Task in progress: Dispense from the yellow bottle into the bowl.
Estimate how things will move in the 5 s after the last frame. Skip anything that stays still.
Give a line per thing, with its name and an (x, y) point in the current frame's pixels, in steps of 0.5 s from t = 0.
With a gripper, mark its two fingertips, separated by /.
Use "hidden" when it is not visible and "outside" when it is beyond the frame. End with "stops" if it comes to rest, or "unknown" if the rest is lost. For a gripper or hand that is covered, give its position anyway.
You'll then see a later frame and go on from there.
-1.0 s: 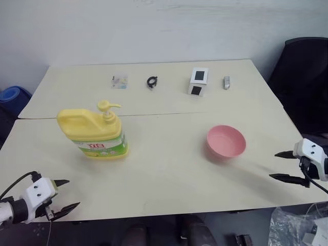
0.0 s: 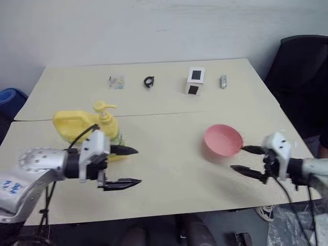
pink bowl: (223, 141) (223, 141) (223, 141) (228, 138) (199, 126) (160, 112) (137, 112) (125, 112) (123, 109) (121, 108) (124, 109)
left gripper: (138, 152)/(142, 181) (155, 153)/(158, 181) (156, 149)/(159, 176) (154, 146)/(159, 172) (131, 115)/(137, 137) (104, 85)/(110, 97) (104, 85)/(106, 88) (106, 89)/(107, 92) (102, 84)/(104, 87) (104, 84)/(106, 87) (107, 88)/(109, 91)
right gripper: (241, 148)/(230, 166) (221, 145)/(209, 160) (218, 146)/(211, 155) (219, 145)/(213, 149) (196, 136)/(191, 142) (165, 123)/(161, 132) (146, 125)/(144, 134) (137, 126)/(135, 136) (135, 122)/(134, 133) (134, 121)/(133, 132) (137, 124)/(136, 134)

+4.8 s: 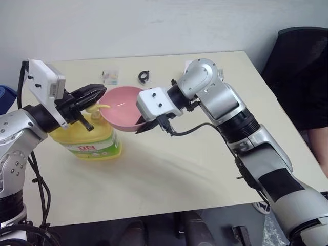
pink bowl: (122, 109) (126, 110) (125, 114) (124, 117) (124, 117) (125, 117) (124, 117) (121, 119) (120, 120) (122, 122) (139, 127)
left gripper: (105, 86)/(107, 89) (110, 92)/(112, 95) (99, 80)/(101, 83) (88, 70)/(90, 72) (95, 74)/(97, 77) (102, 78)/(104, 81) (105, 81)/(108, 84) (107, 83)/(109, 86) (109, 88)/(112, 91) (104, 86)/(109, 92) (80, 86)/(92, 101)
right gripper: (135, 124)/(135, 134) (138, 125)/(138, 134) (137, 129)/(137, 138) (135, 132)/(136, 141) (136, 132)/(136, 141) (136, 132)/(137, 141) (135, 132)/(136, 141) (133, 133)/(134, 142) (133, 134)/(133, 143) (135, 136)/(135, 145) (149, 138)/(150, 148)

